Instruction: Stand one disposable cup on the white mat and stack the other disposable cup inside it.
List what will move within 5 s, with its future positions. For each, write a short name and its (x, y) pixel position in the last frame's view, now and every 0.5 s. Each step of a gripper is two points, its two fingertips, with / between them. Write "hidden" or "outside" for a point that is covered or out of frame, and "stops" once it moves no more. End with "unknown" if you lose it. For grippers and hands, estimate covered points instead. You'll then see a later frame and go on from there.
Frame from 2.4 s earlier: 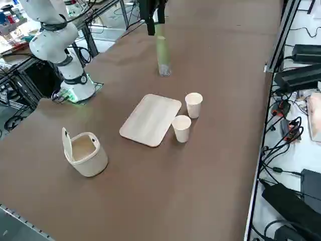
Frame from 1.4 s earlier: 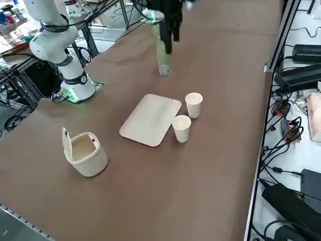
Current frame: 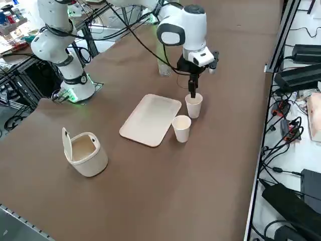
white disposable cup: (194, 105) (193, 105) (190, 101) (179, 101) (164, 106) (155, 109) (155, 109) (156, 108) (158, 107) stops
gripper: (193, 97)/(196, 88) (193, 98)/(195, 92) (193, 95)/(193, 95) (180, 85)/(180, 85) (162, 96)/(162, 96) (157, 102)/(157, 102) (155, 105)/(158, 98) (159, 96)/(166, 84) (177, 102)/(182, 91) (186, 120)/(189, 108) (184, 124)/(187, 113)

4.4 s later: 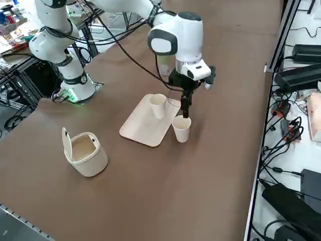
white disposable cup: (182, 129) (182, 129) (183, 129) (179, 120) (170, 103) (161, 85) (159, 89) (156, 93) (157, 98) (159, 102) (160, 104)
gripper: (185, 117)/(189, 105) (184, 123)/(188, 112) (185, 122)/(186, 119) (187, 118)/(187, 117) (175, 87)/(176, 87) (164, 77)/(164, 77) (159, 82)/(159, 81) (158, 86)/(158, 85) (160, 89)/(164, 79) (169, 67)/(174, 55) (158, 38)/(165, 27)

